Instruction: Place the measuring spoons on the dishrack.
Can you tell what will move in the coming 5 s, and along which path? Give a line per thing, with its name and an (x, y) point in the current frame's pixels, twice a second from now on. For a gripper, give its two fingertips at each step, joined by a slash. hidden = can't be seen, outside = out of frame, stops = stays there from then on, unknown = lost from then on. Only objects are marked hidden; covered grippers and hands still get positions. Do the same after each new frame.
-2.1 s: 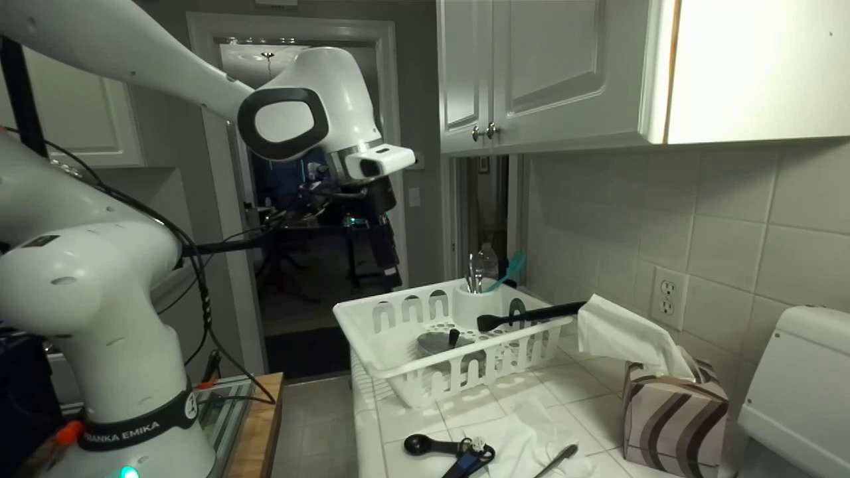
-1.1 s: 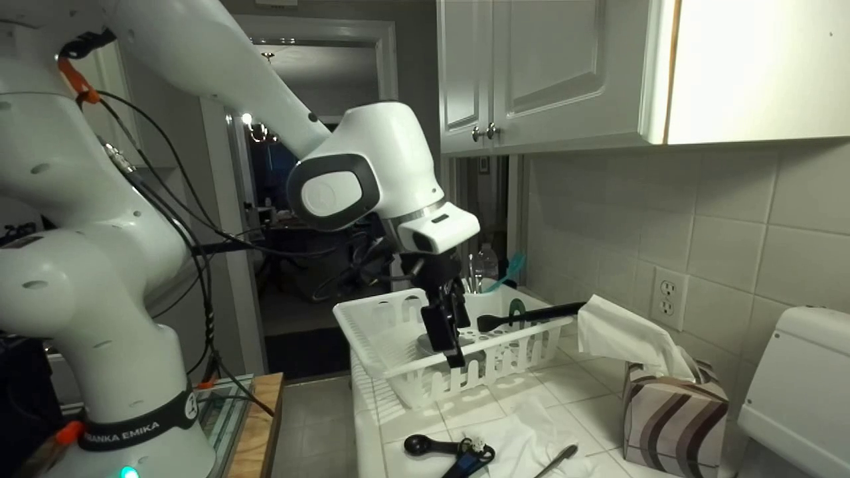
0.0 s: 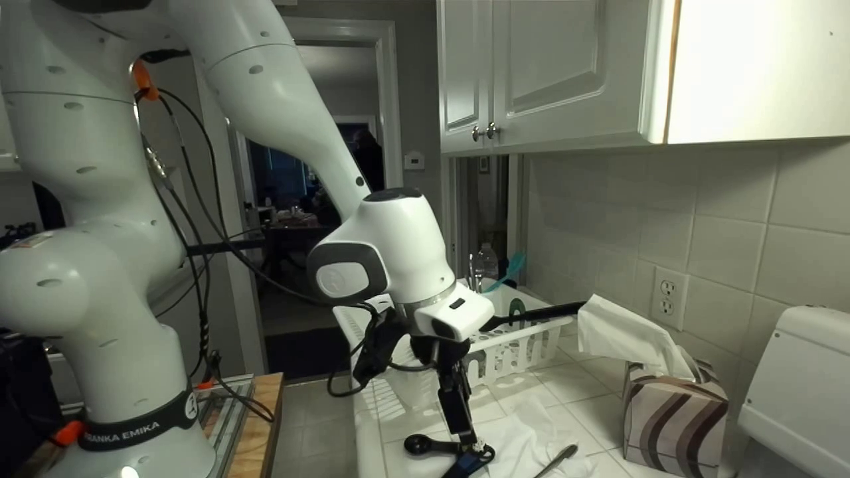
black measuring spoons: (453, 455) (453, 455) (454, 457) (460, 466) (470, 470) (477, 450) (494, 406) (517, 363) (522, 332) (508, 320) (490, 322)
gripper: (470, 440)/(466, 396) (482, 453)/(468, 410) (488, 469)/(468, 425) outside/(473, 469) outside (496, 448)/(496, 448) (511, 399)/(511, 399) (531, 347)/(531, 347) (532, 313)/(532, 313) (518, 297)/(518, 297) (499, 306)/(499, 306)

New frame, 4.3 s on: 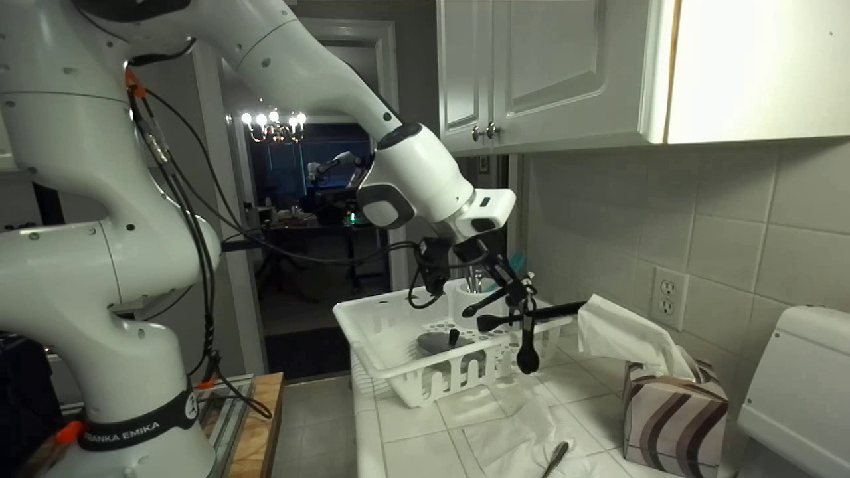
black measuring spoons: (514, 320) (495, 319) (479, 329) (472, 337) (470, 341) (473, 345) (482, 357) (491, 355) (498, 357) stops
gripper: (523, 301)/(523, 301) (504, 301)/(504, 301) (491, 310)/(491, 310) (480, 314)/(480, 314) (476, 320)/(476, 320) (472, 320)/(472, 320) (475, 338)/(475, 338) (488, 338)/(488, 337) (496, 336)/(488, 327) (495, 322)/(482, 307) (497, 308)/(487, 291)

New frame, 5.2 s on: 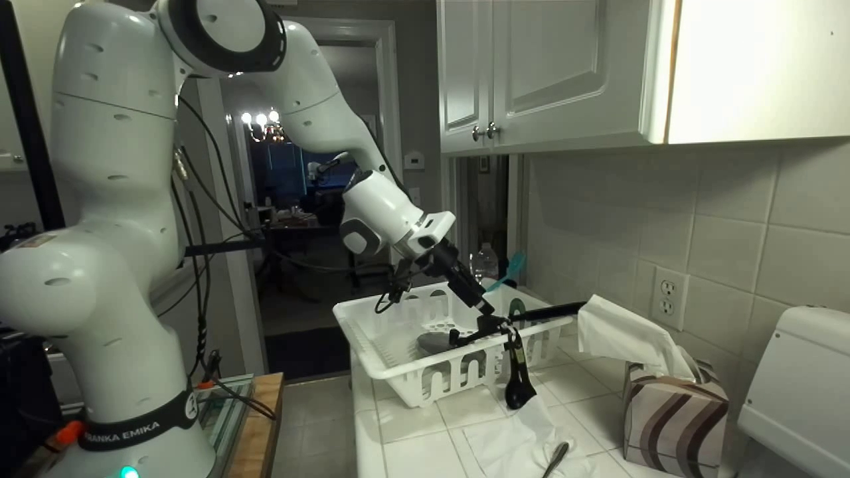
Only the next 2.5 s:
gripper: (491, 312)/(483, 294) (472, 325)/(466, 307) (469, 325)/(458, 308) (464, 318)/(452, 301) (473, 298)/(459, 283) (475, 296)/(462, 281)

